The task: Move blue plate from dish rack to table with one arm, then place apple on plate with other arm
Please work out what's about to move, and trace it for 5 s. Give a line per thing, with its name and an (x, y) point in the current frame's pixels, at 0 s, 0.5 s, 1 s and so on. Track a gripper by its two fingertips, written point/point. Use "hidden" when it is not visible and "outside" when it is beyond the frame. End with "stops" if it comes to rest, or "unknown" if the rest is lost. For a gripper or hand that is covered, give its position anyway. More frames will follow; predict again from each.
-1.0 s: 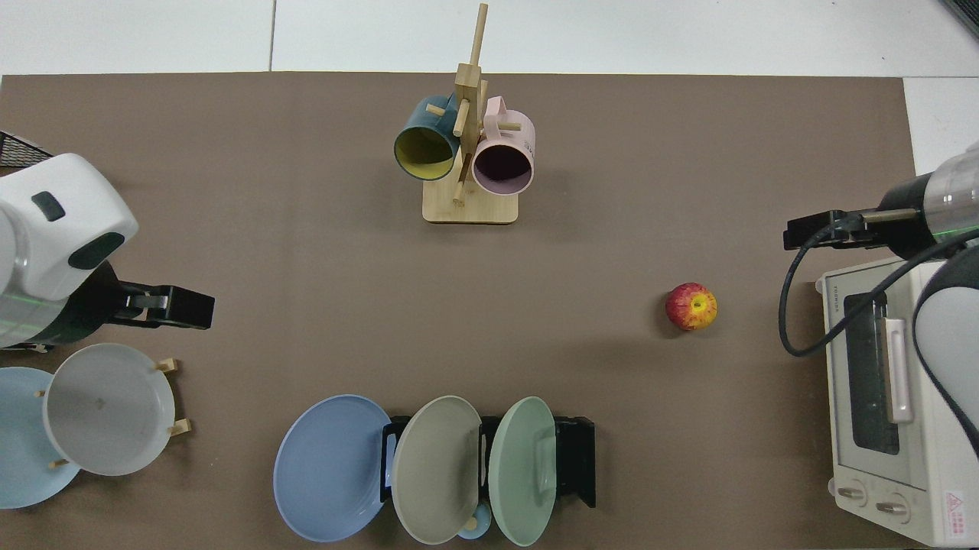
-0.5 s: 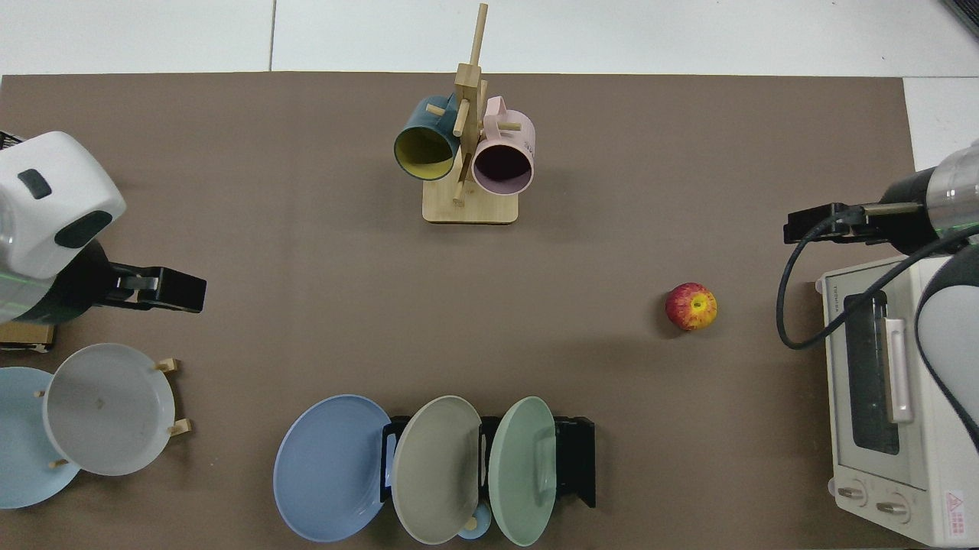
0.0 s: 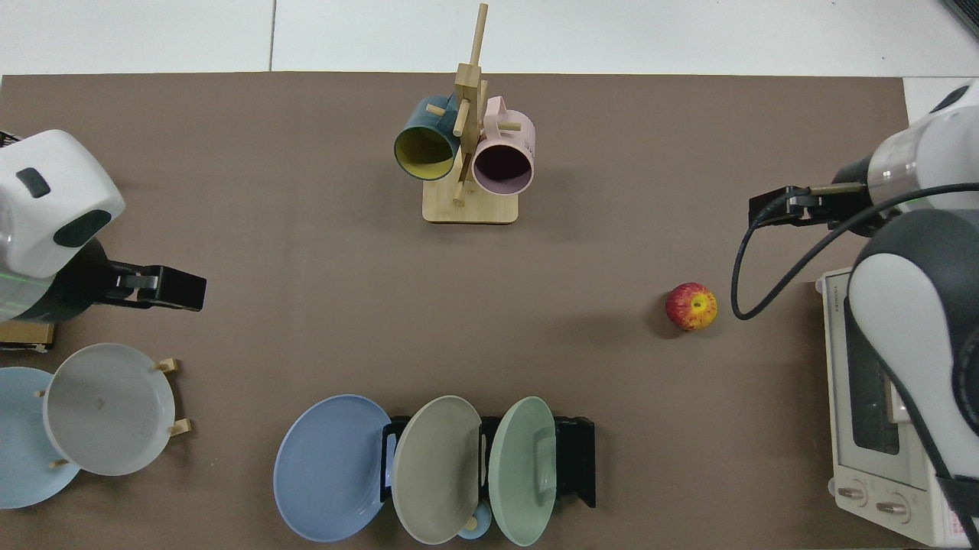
blue plate: (333, 467) (333, 467) (333, 467) (333, 467) (336, 468) (325, 455) (316, 395) (361, 322) (411, 300) (452, 299) (487, 302)
red-yellow apple: (691, 307) (691, 307) (691, 307) hidden hidden hidden (724, 286) (767, 262) (780, 255) (748, 259) (683, 266)
robot's left gripper: (195, 301)/(105, 295) (195, 300)/(104, 295) (245, 363)/(166, 358) (299, 420)/(233, 414) (327, 450)/(270, 446) (298, 455)/(290, 455) (250, 400)/(242, 400) (323, 311)/(316, 312) (372, 297)/(366, 297) (415, 295)/(406, 296) (433, 294)/(411, 296)
robot's right gripper: (823, 222)/(752, 222) (755, 208)/(692, 210) (719, 232)/(663, 233) (700, 273)/(647, 275) (708, 295)/(656, 299) (707, 304)/(667, 309) (750, 272)/(704, 279) (792, 252)/(739, 260) (801, 241)/(746, 250) (776, 245)/(722, 253) (719, 247)/(666, 254)

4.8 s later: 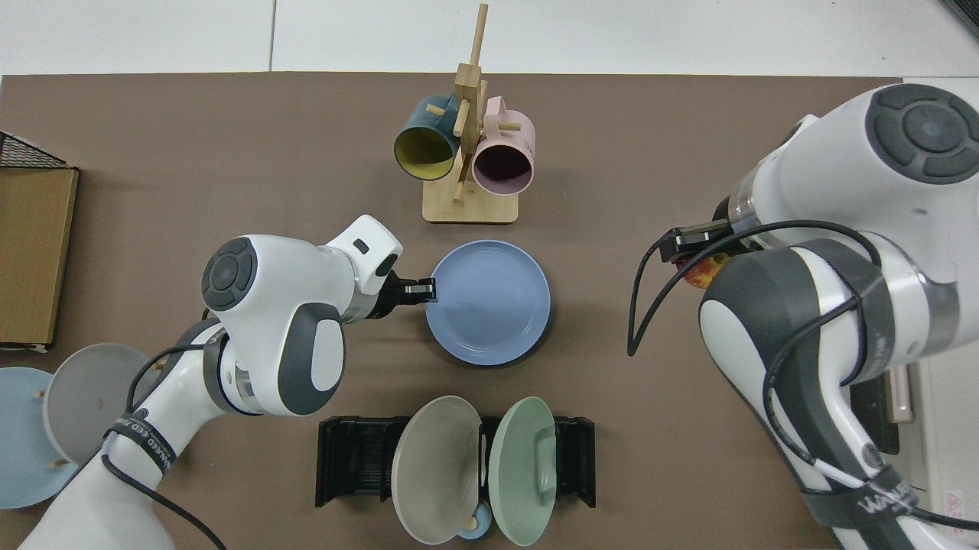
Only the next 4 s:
red-yellow apple: (705, 263) (642, 271) (573, 282) (500, 300) (482, 310) stops
robot's left gripper: (433, 295)/(418, 297) (396, 300)/(374, 300) (282, 318)/(253, 315) (196, 341)/(136, 334) (183, 315)/(98, 308) (176, 302)/(90, 294) (168, 302)/(81, 292) (142, 302)/(52, 295) (141, 302)/(51, 295)
robot's right gripper: (729, 249)/(676, 256) (678, 250)/(627, 255) (599, 272)/(551, 273) (524, 290)/(480, 286) (504, 308)/(461, 302) (566, 260)/(503, 252) (735, 176)/(666, 179) (855, 193)/(786, 203) (875, 237)/(803, 245)

